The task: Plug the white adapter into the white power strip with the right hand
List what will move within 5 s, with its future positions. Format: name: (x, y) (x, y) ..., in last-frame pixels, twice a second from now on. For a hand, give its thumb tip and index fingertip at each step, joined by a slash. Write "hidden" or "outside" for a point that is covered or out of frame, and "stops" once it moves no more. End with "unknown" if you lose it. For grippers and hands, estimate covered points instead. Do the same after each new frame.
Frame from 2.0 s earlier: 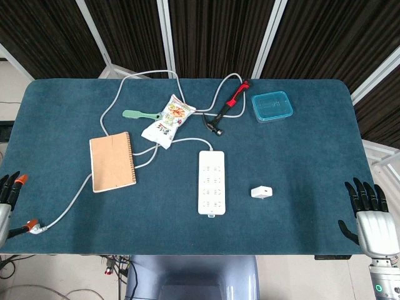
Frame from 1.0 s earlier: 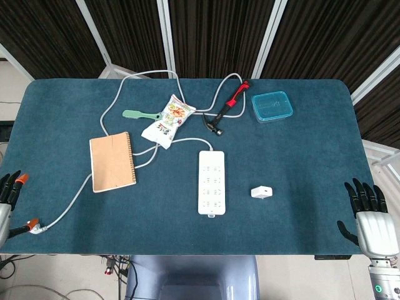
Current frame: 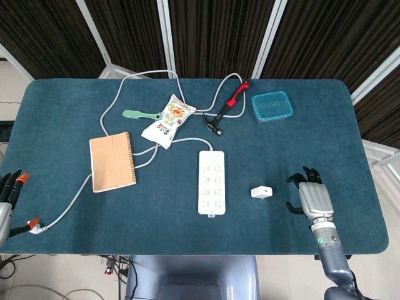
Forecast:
white adapter: (261, 192) (261, 192) (261, 192) (259, 193) (253, 185) (241, 178) (224, 176) stops
right hand: (287, 202)/(288, 181) (274, 200)/(274, 182) (264, 199)/(265, 185) (261, 199)/(262, 187) (255, 191)/(256, 179) (244, 184)/(244, 171) (227, 182)/(227, 169) (223, 180)/(223, 168) (224, 181)/(224, 168) stops

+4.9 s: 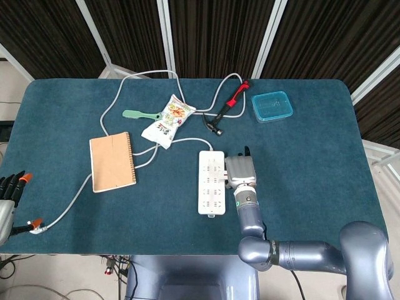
white adapter: (223, 176) (221, 177) (220, 178) (220, 179) (218, 179) (215, 180) (214, 181) (214, 181) (214, 181) hidden hidden
white power strip: (211, 183) (211, 183) (211, 183) (211, 183) (209, 183) (206, 184) stops
right hand: (226, 181)/(226, 169) (225, 182)/(226, 171) (223, 183)/(224, 172) (222, 184)/(223, 172) (221, 184)/(222, 172) (216, 185)/(214, 160) (215, 178)/(213, 160) (218, 172)/(219, 165) (208, 167)/(213, 167) (197, 168)/(204, 172) (193, 171)/(200, 175)

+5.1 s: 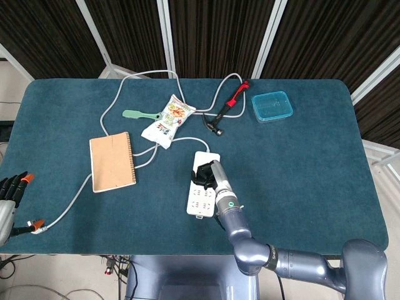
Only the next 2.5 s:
robot's right hand: (200, 172) (200, 172) (200, 173) (200, 173) (201, 173) (198, 154)

